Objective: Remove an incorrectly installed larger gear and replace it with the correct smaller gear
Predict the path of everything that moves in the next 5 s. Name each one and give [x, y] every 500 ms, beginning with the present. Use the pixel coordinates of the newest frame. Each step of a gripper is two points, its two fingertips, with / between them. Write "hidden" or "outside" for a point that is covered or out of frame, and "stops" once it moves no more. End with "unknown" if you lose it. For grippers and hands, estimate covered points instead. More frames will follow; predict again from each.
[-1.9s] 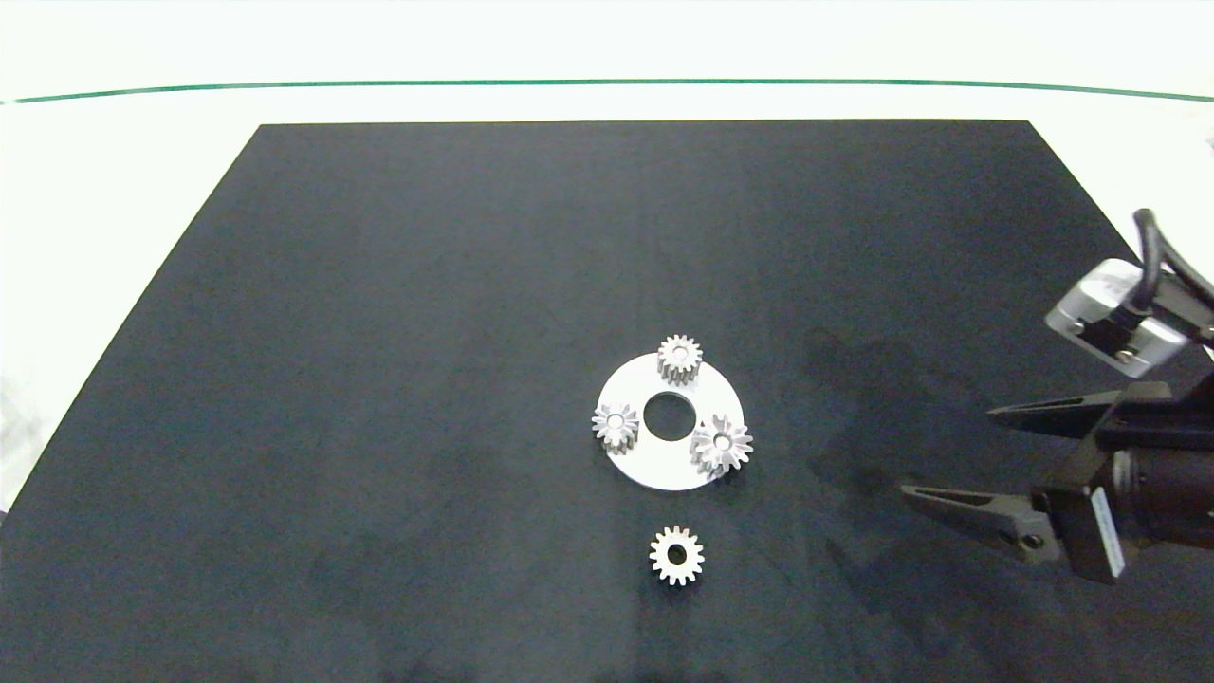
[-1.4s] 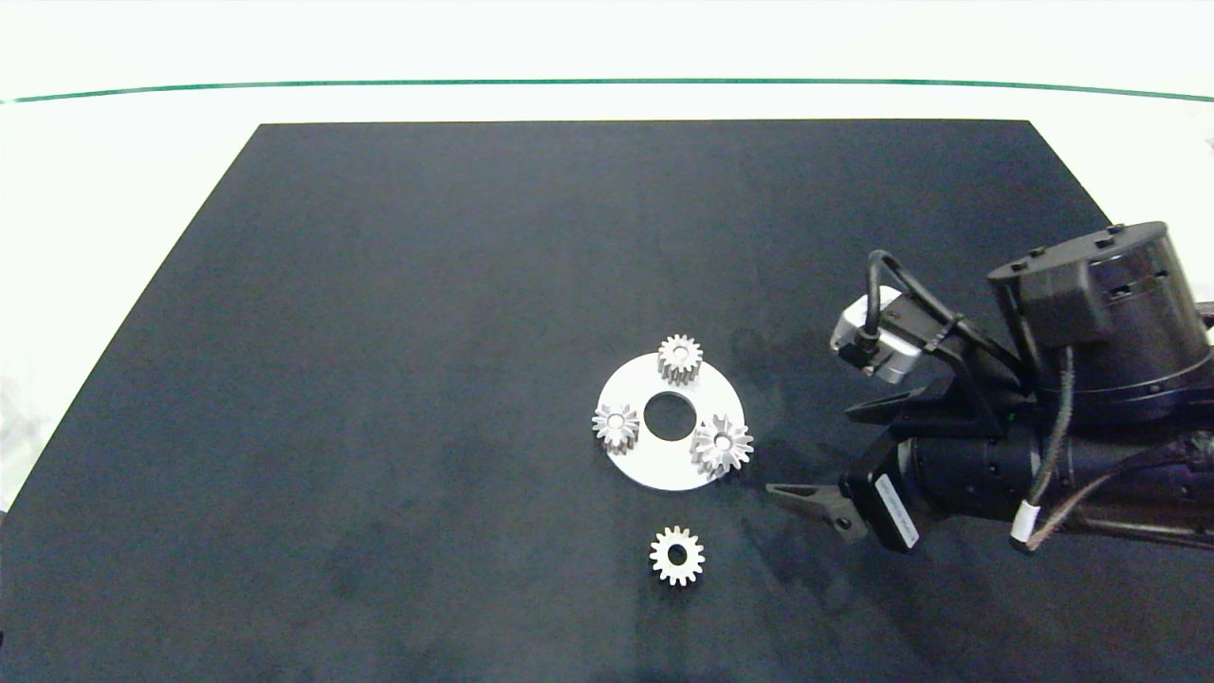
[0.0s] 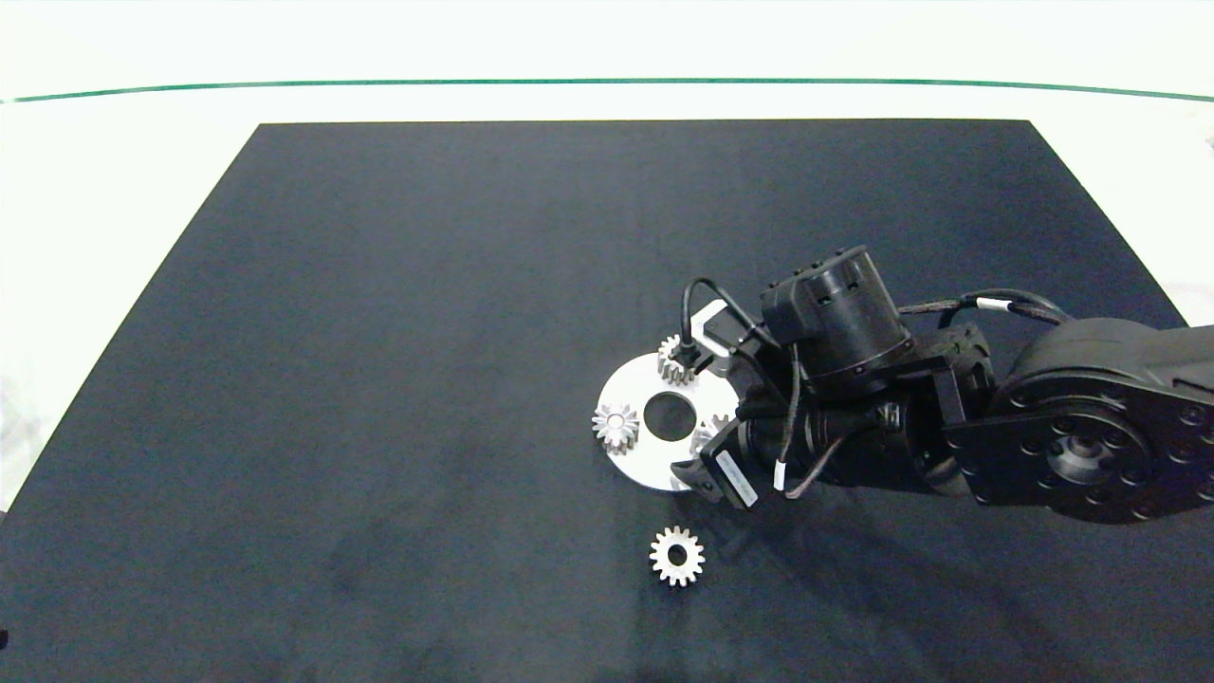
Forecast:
larger silver gear: [719, 448] [719, 448] [719, 448] [719, 447] [719, 442] [719, 437] [723, 425] [775, 397] [851, 378] [888, 389] [892, 405]
robot's right gripper: [677, 458]/[739, 400] [674, 458]/[724, 410] [685, 453]/[723, 415] [691, 448]/[718, 421] [696, 445]/[714, 427] [694, 439]/[713, 423] [691, 425]/[711, 408] [741, 384]/[763, 368] [848, 371]/[871, 359] [877, 378]/[900, 369] [858, 405]/[909, 385]

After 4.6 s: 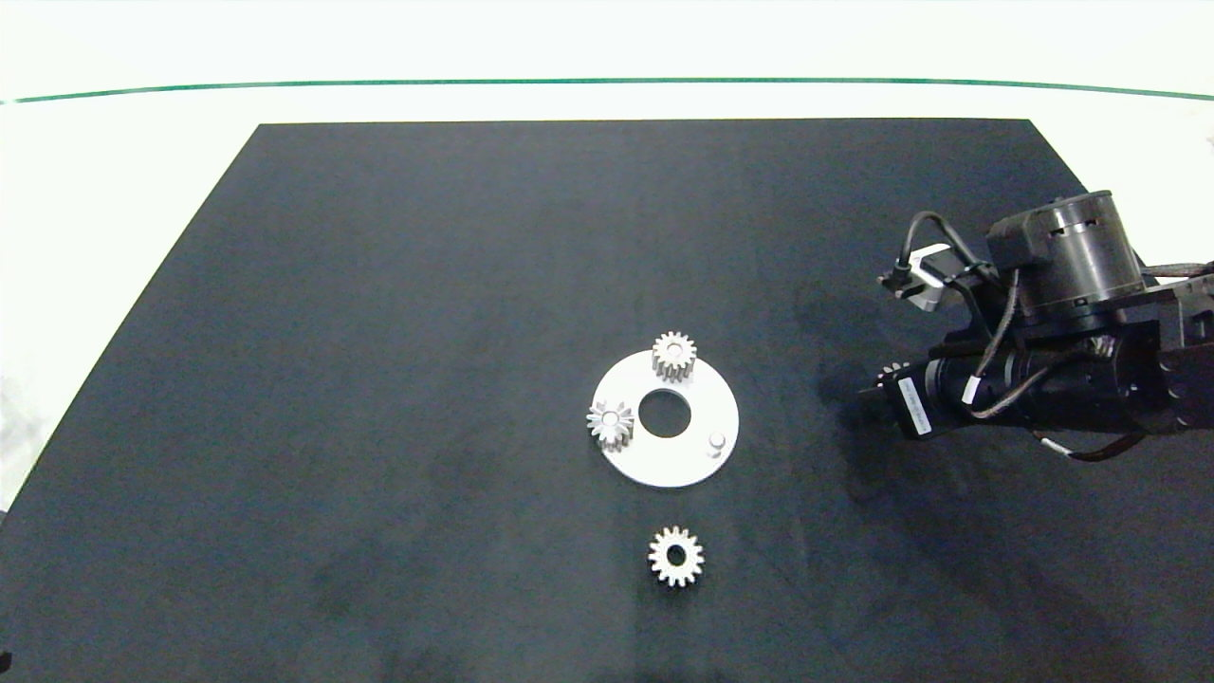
robot's right gripper: [877, 383]/[900, 373] [839, 415]/[927, 380] [842, 426]/[929, 388] [867, 450]/[956, 398] [874, 488]/[961, 415] [805, 556]/[877, 453] [709, 576]/[778, 467] [660, 601]/[724, 486] [637, 602]/[701, 492] [637, 597]/[692, 504] [641, 588]/[687, 512]

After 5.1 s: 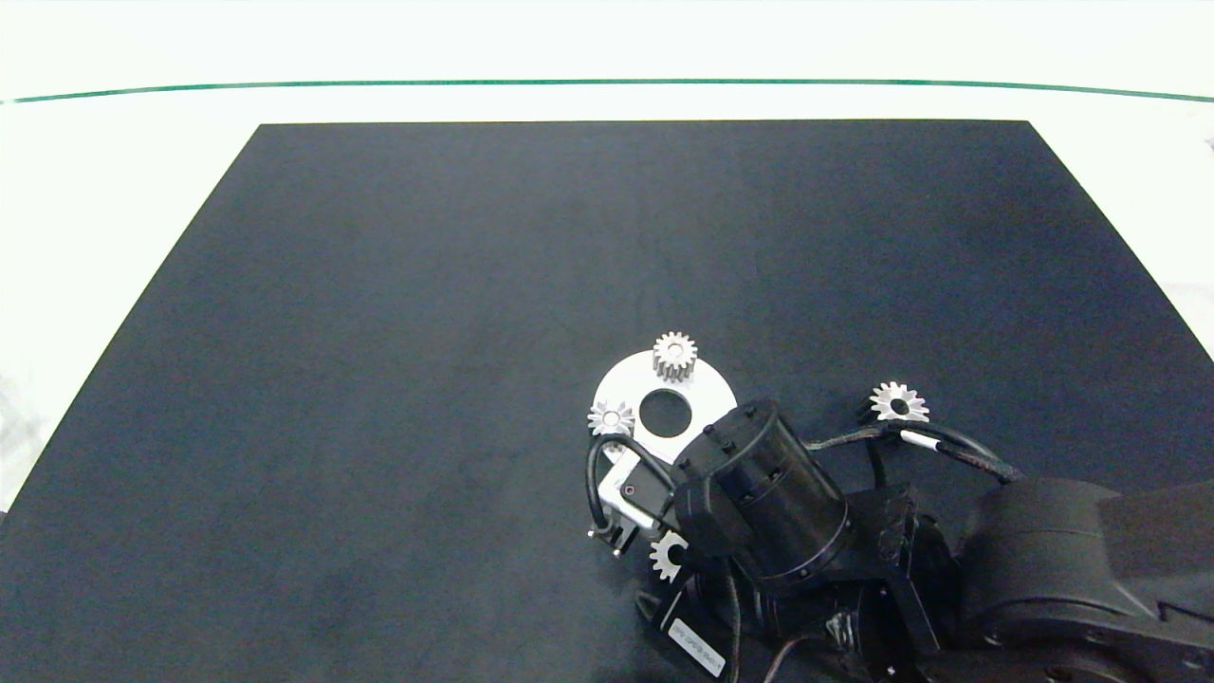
smaller silver gear: [675, 558] [675, 558] [675, 560] [679, 559] [697, 534] [719, 481] [729, 444] [726, 440] [717, 433] stops
robot's right gripper: [642, 586]/[687, 513] [648, 580]/[683, 523] [654, 574]/[679, 534] [662, 569]/[677, 545] [675, 554]/[691, 531] [704, 467]/[723, 449] [716, 436]/[735, 420] [715, 439]/[733, 424] [703, 430]/[721, 414] [699, 436]/[717, 421] [666, 468]/[746, 403]

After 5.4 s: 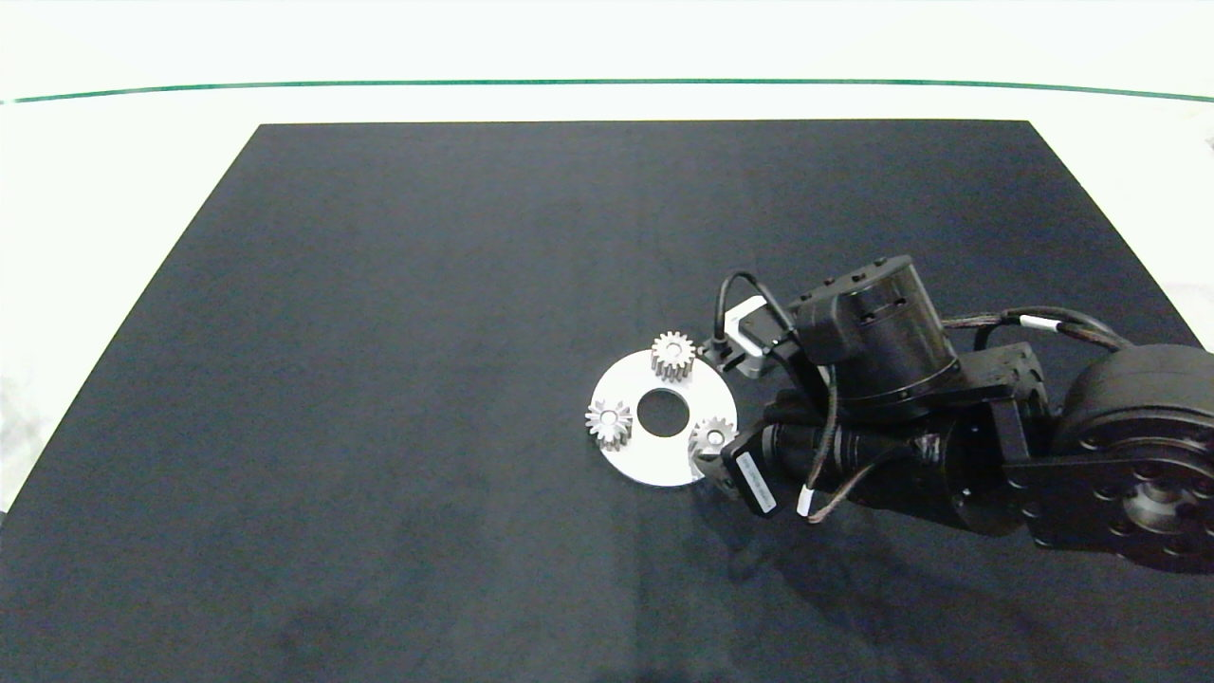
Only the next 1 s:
robot's right gripper: [690, 458]/[773, 398] [795, 396]/[899, 349] [1080, 369]/outside

